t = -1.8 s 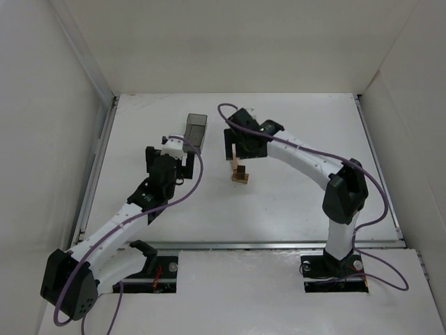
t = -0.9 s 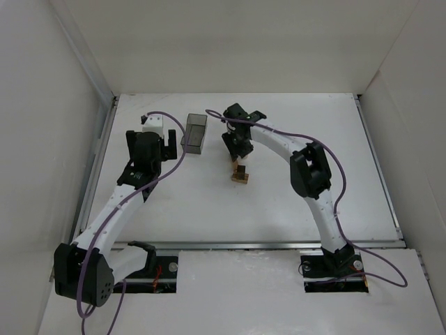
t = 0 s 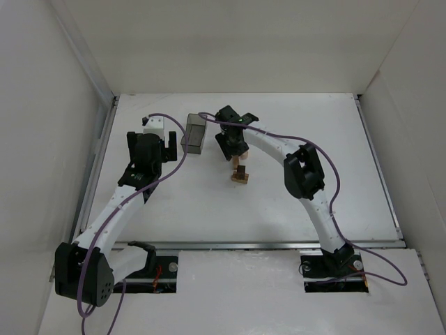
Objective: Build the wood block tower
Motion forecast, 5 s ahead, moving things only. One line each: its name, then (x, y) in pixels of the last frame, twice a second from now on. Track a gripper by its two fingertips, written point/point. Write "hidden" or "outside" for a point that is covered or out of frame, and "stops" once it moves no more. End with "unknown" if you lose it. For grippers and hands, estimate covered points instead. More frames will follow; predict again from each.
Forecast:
light wood plank: (236, 161) (236, 161) (236, 161) (236, 161) (237, 150) (250, 143) hidden (241, 167) stops
robot's right gripper: (229, 159)/(239, 155) (232, 158)/(241, 154) (232, 159)/(239, 156) (233, 164)/(240, 161) (234, 152)/(239, 149) (249, 141)/(253, 136) (238, 170)/(240, 165) stops

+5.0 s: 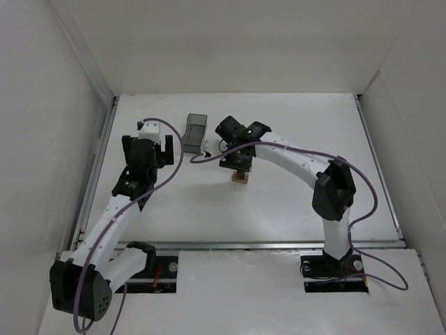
small wood cylinder: hidden hidden hidden (245, 154) (245, 154) (245, 154) (245, 153) (247, 150) (253, 139) (246, 154) (242, 163)
robot's right gripper: (242, 171)/(242, 165) (241, 172)/(242, 166) (241, 173)/(242, 163) (233, 156)/(237, 144) (245, 107)/(269, 107) (241, 147)/(260, 148) (237, 152)/(253, 152) (243, 153)/(250, 152) (253, 130)/(261, 130) (237, 156)/(245, 153) (239, 164)/(246, 161)

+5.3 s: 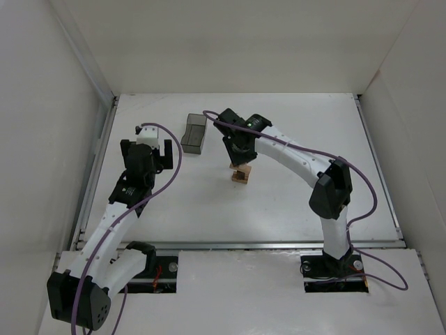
robot's left gripper: (137, 151)/(165, 151) (136, 151)/(164, 151) (136, 151)/(164, 151) (136, 151)/(164, 151) (136, 151)/(164, 151) (136, 152)/(164, 152) (136, 153)/(165, 153) (136, 153)/(164, 153) (153, 152)/(179, 158) (186, 151)/(206, 163) (196, 145)/(214, 155)
robot's right gripper: (238, 164)/(246, 161) (237, 163)/(245, 160) (237, 165)/(244, 162) (237, 166)/(245, 162) (238, 167)/(245, 163) (238, 167)/(245, 164) (238, 166)/(245, 163) (237, 166)/(247, 162) (235, 156)/(247, 151) (264, 156)/(286, 157) (258, 168)/(278, 171)

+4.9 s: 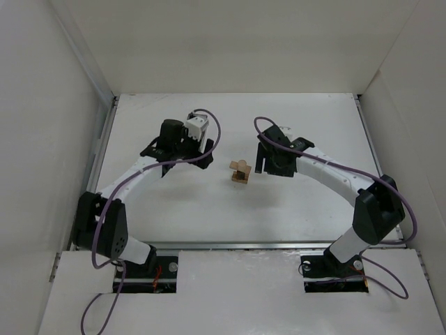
robot's left gripper: (193, 149)/(212, 159) (205, 152)/(222, 163) (210, 154)/(227, 165) (212, 155)/(230, 166) (211, 155)/(229, 166) (211, 155)/(229, 166) (210, 158)/(228, 169) (207, 156)/(226, 167) stops
robot's right gripper: (260, 171)/(281, 173) (256, 169)/(275, 172) (254, 169)/(274, 172) (255, 169)/(274, 172) (254, 168)/(274, 170) (254, 164)/(274, 167) (258, 164)/(277, 167) (259, 170)/(278, 173) (256, 167)/(274, 171) stops

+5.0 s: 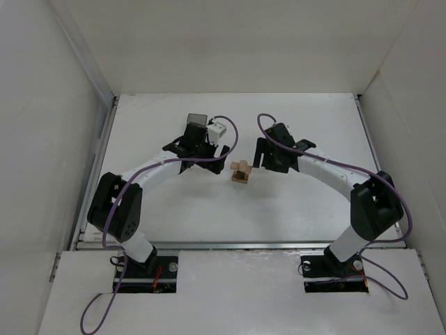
robot's left gripper: (204, 156)/(223, 167) (203, 156)/(223, 167) (203, 156)/(223, 167) (206, 149)/(226, 160) (209, 152)/(229, 164) (210, 154)/(229, 167) (210, 155)/(229, 167) (209, 154)/(228, 167) (175, 140)/(199, 148) (140, 137)/(167, 139) (140, 137)/(167, 137)
robot's right gripper: (255, 165)/(273, 169) (254, 165)/(273, 168) (254, 163)/(272, 166) (255, 167)/(273, 170) (253, 168)/(272, 170) (253, 166)/(271, 169) (254, 165)/(272, 168) (259, 163)/(278, 166) (302, 143)/(327, 152) (322, 140)/(348, 151) (326, 140)/(352, 153)

